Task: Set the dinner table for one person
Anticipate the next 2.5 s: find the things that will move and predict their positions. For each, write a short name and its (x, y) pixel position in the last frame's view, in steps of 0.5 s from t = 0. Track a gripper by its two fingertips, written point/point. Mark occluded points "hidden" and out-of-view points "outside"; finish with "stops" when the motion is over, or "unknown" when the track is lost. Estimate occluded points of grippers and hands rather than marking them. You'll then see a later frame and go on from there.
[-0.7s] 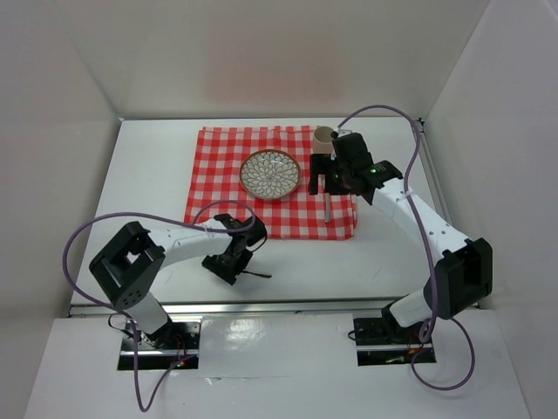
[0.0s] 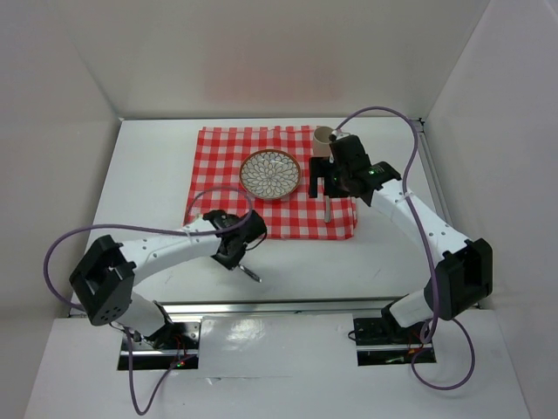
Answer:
silver fork: (238, 264) (225, 208) (220, 191) (222, 191) stops
robot's left gripper: (233, 261)/(233, 261) (212, 190)/(212, 190) (223, 186)/(224, 186) (223, 195)/(223, 195) (214, 187)/(230, 188) (193, 136)/(213, 134)
robot's right gripper: (310, 192)/(339, 191) (316, 193)/(346, 193) (318, 198)/(348, 198) (322, 203)/(353, 202) (327, 199)/(358, 200) (333, 188)/(365, 193)

